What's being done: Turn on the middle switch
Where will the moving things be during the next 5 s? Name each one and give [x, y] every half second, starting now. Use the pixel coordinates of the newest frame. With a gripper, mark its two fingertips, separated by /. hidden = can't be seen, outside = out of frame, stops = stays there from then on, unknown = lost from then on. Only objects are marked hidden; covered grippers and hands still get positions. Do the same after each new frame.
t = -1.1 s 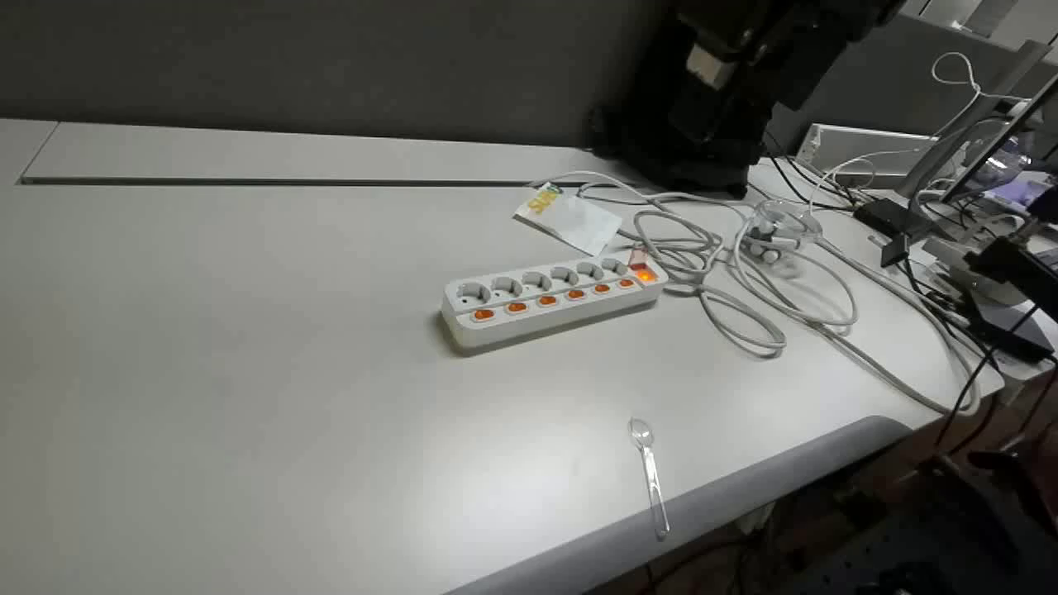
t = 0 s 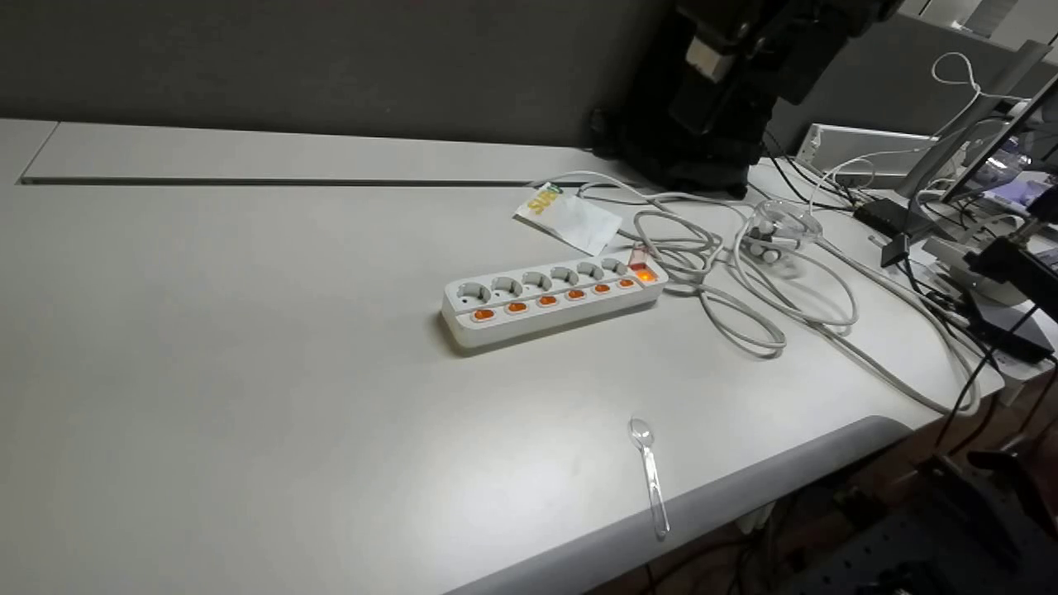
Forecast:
black robot gripper: [686, 126]/[784, 98] [687, 65]/[760, 46] [679, 78]/[701, 75] [636, 139]/[644, 142] [602, 168]/[609, 171] [571, 210]/[579, 213] [578, 235]/[586, 238] [585, 260]/[593, 263] [584, 275]/[593, 278] [579, 285]/[589, 288] [575, 295]/[585, 298]

